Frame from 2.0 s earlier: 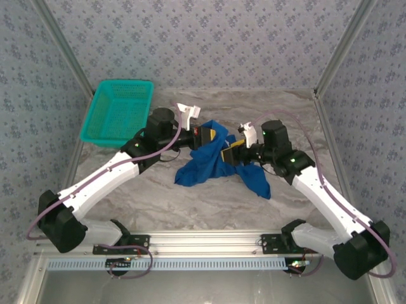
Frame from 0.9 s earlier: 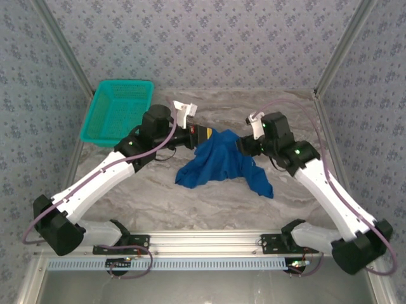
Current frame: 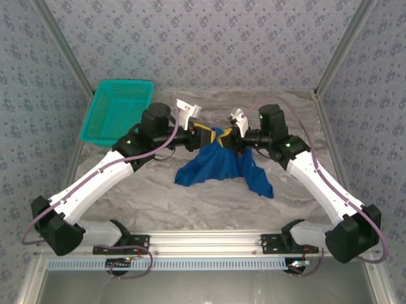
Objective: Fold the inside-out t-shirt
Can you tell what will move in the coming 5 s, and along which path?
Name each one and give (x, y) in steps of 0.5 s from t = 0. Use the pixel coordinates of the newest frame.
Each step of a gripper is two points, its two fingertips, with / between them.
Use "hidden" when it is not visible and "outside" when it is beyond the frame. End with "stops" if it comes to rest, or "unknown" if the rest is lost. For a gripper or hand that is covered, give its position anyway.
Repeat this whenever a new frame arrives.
blue t-shirt: (223, 162) (231, 160) (230, 160) (229, 161) (227, 164) (225, 167) (225, 168) (225, 168) (222, 166) (207, 158) (197, 156)
robot's left gripper: (210, 131)/(215, 134) (194, 139)/(205, 152) (213, 129)/(219, 143) (217, 137)/(217, 137) (176, 135)/(189, 147) (199, 131)/(208, 146) (209, 136)/(212, 143) (210, 140)/(212, 144) (209, 138)/(209, 138) (185, 128)/(185, 128) (172, 122)/(172, 122)
robot's right gripper: (217, 138)/(217, 138) (231, 134)/(231, 134) (232, 137)/(232, 137) (233, 135)/(234, 135) (214, 140)/(214, 140) (209, 145)/(209, 145) (210, 147)/(210, 146) (210, 146)/(211, 146) (211, 148)/(215, 143) (234, 172)/(249, 168) (250, 146)/(255, 145)

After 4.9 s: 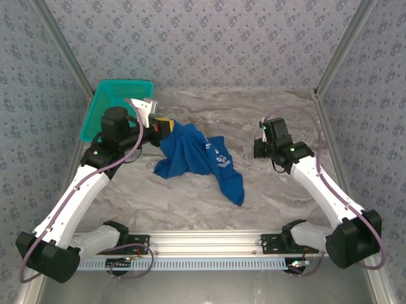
blue t-shirt: (198, 156) (195, 155) (197, 153) (203, 149) (201, 148) (198, 150) (198, 150) (197, 151) (198, 149) (203, 137) (202, 132)
robot's left gripper: (172, 122)/(172, 122) (172, 122)/(172, 122) (163, 119)/(163, 119) (149, 121)/(149, 121) (152, 131)/(152, 131) (155, 131)/(155, 131) (155, 131)/(155, 131) (153, 130)/(153, 130) (132, 126)/(132, 126) (123, 96)/(123, 96) (83, 76)/(83, 76)
robot's right gripper: (260, 145)/(261, 145) (210, 188)/(225, 180) (237, 162)/(237, 162) (255, 144)/(255, 144) (244, 131)/(251, 130) (246, 165)/(255, 167) (243, 169)/(247, 169) (253, 163)/(254, 163) (275, 152)/(275, 152) (292, 97)/(293, 97) (343, 88)/(344, 88)

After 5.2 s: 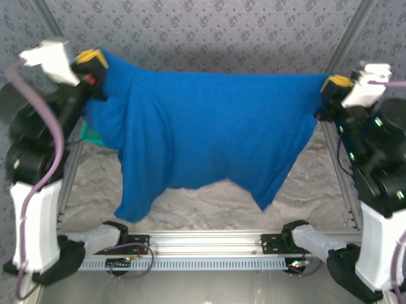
blue t-shirt: (202, 130) (223, 95) (230, 81) (225, 157) (227, 175) (231, 159) (234, 135) (229, 129) (222, 106) (214, 79) (213, 123)
robot's left gripper: (100, 51)/(100, 51) (131, 19)/(131, 19) (157, 79)/(157, 79) (183, 180)/(183, 180) (187, 199)/(187, 199) (177, 154)/(177, 154) (108, 101)/(108, 101) (93, 79)/(93, 79) (126, 26)/(126, 26) (107, 26)/(107, 26) (60, 56)/(60, 56)
robot's right gripper: (330, 77)/(331, 77) (315, 38)/(316, 38) (308, 87)/(309, 87) (293, 170)/(293, 170) (297, 175)/(297, 175) (298, 158)/(299, 158) (345, 106)/(345, 107) (358, 106)/(359, 106) (328, 55)/(328, 55) (340, 42)/(341, 42) (369, 89)/(370, 89)

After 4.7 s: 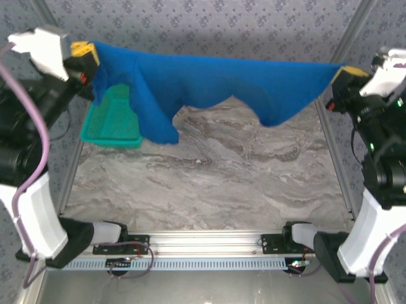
blue t-shirt: (211, 84) (214, 148) (213, 148) (210, 145) (208, 143) (207, 143) (207, 142) stops
robot's left gripper: (90, 45)/(90, 45) (100, 36)/(100, 36) (164, 90)/(170, 91) (165, 84)/(178, 83) (177, 132)/(190, 133) (180, 166)/(192, 166) (181, 164)/(191, 163) stops
robot's right gripper: (344, 70)/(344, 70) (356, 77)/(357, 77) (288, 97)/(296, 97) (256, 115)/(266, 115) (258, 166)/(267, 168) (267, 170)/(274, 171) (290, 159)/(297, 160) (263, 176)/(274, 179) (262, 173)/(272, 176) (281, 166)/(288, 170) (268, 170)/(279, 173)

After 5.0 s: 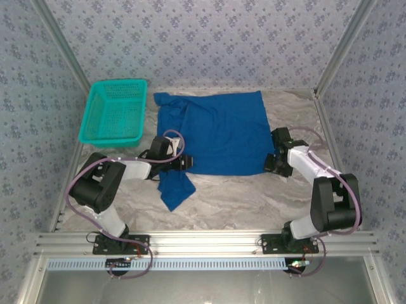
blue t-shirt: (209, 140) (209, 139) (210, 138) (212, 138) (213, 139) (218, 144) (224, 151) (225, 151) (228, 153) (228, 154) (228, 157)
robot's left gripper: (183, 163)/(191, 163) (184, 163)/(191, 163) (185, 163)/(190, 163) (186, 162)/(190, 162) (186, 162)/(191, 162) (180, 170)/(190, 169) (165, 178)/(177, 176) (176, 148)/(187, 146) (161, 159)/(173, 157) (177, 122)/(189, 121) (172, 128)/(182, 126)
robot's right gripper: (268, 169)/(279, 172) (270, 169)/(279, 172) (281, 162)/(282, 162) (294, 161)/(297, 162) (280, 162)/(289, 165) (268, 163)/(274, 165) (285, 170)/(291, 174) (273, 164)/(280, 167) (282, 166)/(288, 170) (228, 160)/(237, 161) (211, 172)/(218, 172)

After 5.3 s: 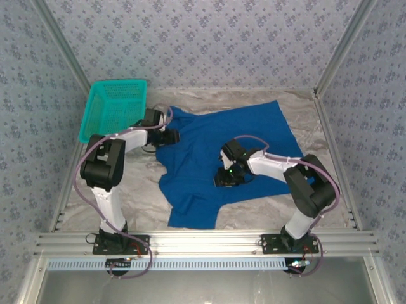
robot's left gripper: (166, 141)/(176, 139) (170, 118)/(181, 115) (178, 116)/(185, 114) (194, 99)/(197, 99) (176, 107)/(186, 105) (180, 109)/(188, 107) (187, 108)/(187, 108) (199, 99)/(200, 99) (196, 94)/(203, 94) (180, 108)/(185, 107) (180, 115)/(184, 114)
robot's right gripper: (217, 185)/(223, 185) (213, 162)/(221, 162) (217, 159)/(224, 159) (219, 163)/(227, 163) (215, 149)/(222, 149) (217, 155)/(224, 154) (218, 157)/(225, 156) (218, 157)/(225, 156) (226, 155)/(234, 155) (248, 153)/(256, 154) (259, 155)/(266, 157)

